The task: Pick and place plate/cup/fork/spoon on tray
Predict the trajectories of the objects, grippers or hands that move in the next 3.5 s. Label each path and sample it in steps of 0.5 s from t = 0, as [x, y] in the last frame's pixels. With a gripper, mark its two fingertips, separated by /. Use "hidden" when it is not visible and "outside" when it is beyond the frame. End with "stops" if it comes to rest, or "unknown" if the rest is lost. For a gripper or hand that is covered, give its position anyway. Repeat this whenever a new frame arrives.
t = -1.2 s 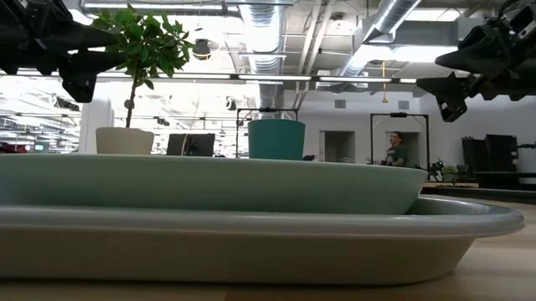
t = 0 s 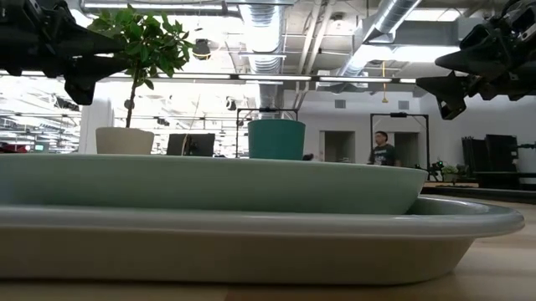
robot's left gripper: [130, 65]/[124, 52] [107, 42]/[89, 24] [113, 49]/[92, 36] [133, 67]/[121, 56] [137, 71]/[126, 60] stops

